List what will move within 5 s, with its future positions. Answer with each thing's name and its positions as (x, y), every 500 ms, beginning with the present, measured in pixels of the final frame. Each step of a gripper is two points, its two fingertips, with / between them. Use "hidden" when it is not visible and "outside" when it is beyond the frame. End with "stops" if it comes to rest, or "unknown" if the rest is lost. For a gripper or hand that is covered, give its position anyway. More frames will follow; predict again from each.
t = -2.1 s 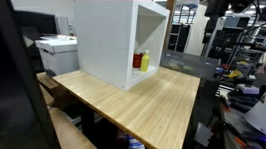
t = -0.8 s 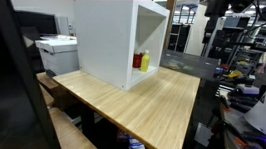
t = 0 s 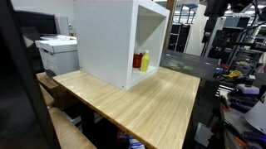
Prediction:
gripper: (204, 43)/(204, 43) (201, 40)/(199, 39) (200, 38)/(197, 37) (200, 36)/(196, 34) (199, 34)/(194, 32) (200, 33)/(194, 31) (200, 32)/(193, 30) (200, 32)/(192, 30) (199, 34)/(190, 32) (199, 36)/(189, 34) (197, 38)/(187, 36)

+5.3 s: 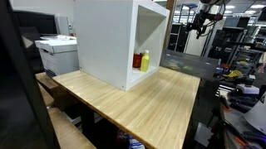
gripper: (197, 39)/(186, 37) (195, 41)/(184, 40) (193, 43)/(183, 42) (192, 47)/(182, 46) (188, 49)/(178, 48) (187, 51)/(177, 49) (187, 52)/(177, 50) (186, 54)/(177, 52) (184, 56)/(175, 54) (182, 58)/(173, 56) (181, 57)/(172, 56)

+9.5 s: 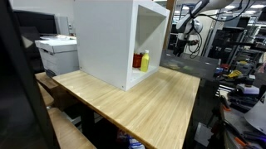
gripper: (178, 57)/(174, 59) (178, 57)/(175, 59) (178, 57)/(176, 58) (178, 57)/(177, 59) (178, 59)/(177, 61) (176, 59)/(176, 62) (174, 60)/(174, 63) stops

